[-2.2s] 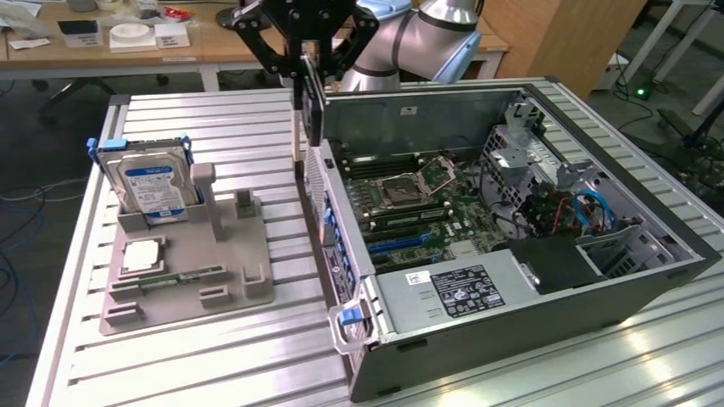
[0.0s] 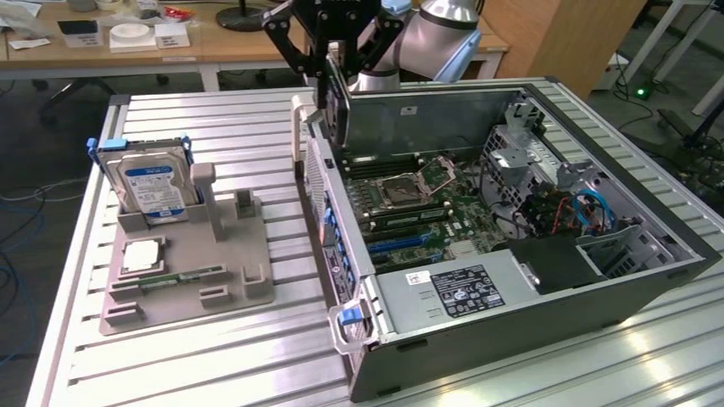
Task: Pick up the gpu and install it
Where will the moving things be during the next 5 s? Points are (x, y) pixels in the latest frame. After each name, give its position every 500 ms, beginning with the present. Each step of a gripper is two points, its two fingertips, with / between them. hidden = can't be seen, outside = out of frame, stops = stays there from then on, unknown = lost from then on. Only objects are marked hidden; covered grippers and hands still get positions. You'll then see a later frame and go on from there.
graphics card: (337, 97) (342, 97) (347, 97) (352, 96) (357, 96) (362, 96) (367, 95) (372, 95) (377, 94) (382, 94) (387, 94)
gripper: (337, 104)/(321, 105) (342, 104)/(326, 105) (347, 104)/(331, 104) (352, 103)/(336, 104) (356, 103)/(340, 104) (361, 103)/(345, 104) (365, 103)/(350, 104) (370, 102)/(354, 103) (375, 102)/(359, 103) (379, 102)/(363, 103) (383, 102)/(368, 103)

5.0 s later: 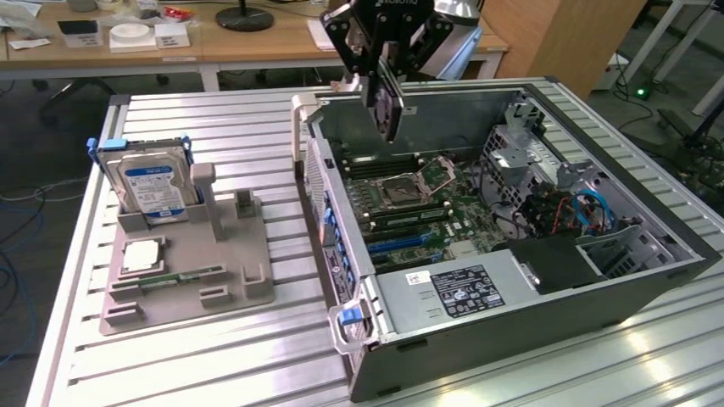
graphics card: (387, 94) (392, 94) (397, 94) (402, 93) (406, 93) (410, 93) (413, 93) (417, 93) (420, 93) stops
gripper: (383, 102)/(368, 103) (388, 102)/(373, 103) (393, 101)/(378, 102) (397, 101)/(382, 102) (402, 101)/(387, 102) (405, 101)/(391, 102) (409, 102)/(394, 102) (412, 102)/(397, 103) (414, 102)/(400, 103) stops

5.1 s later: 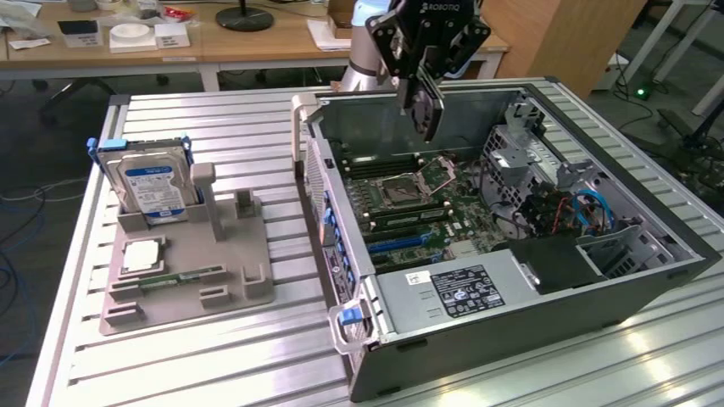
graphics card: (425, 94) (427, 94) (429, 94) (432, 94) (436, 94) (442, 94) (447, 94) (451, 94) (453, 94) (455, 94) (459, 94)
gripper: (419, 103)/(404, 104) (420, 103)/(406, 104) (421, 104)/(407, 105) (424, 104)/(410, 105) (430, 104)/(416, 105) (435, 104)/(421, 104) (440, 104)/(427, 104) (444, 104)/(430, 104) (446, 104)/(433, 105) (449, 104)/(435, 105) (453, 104)/(439, 105)

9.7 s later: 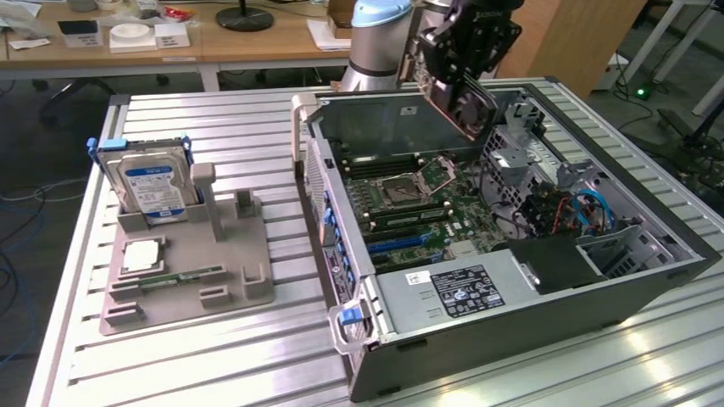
graphics card: (456, 93) (453, 92) (451, 91) (449, 90) (448, 90) (446, 90) (445, 90) stops

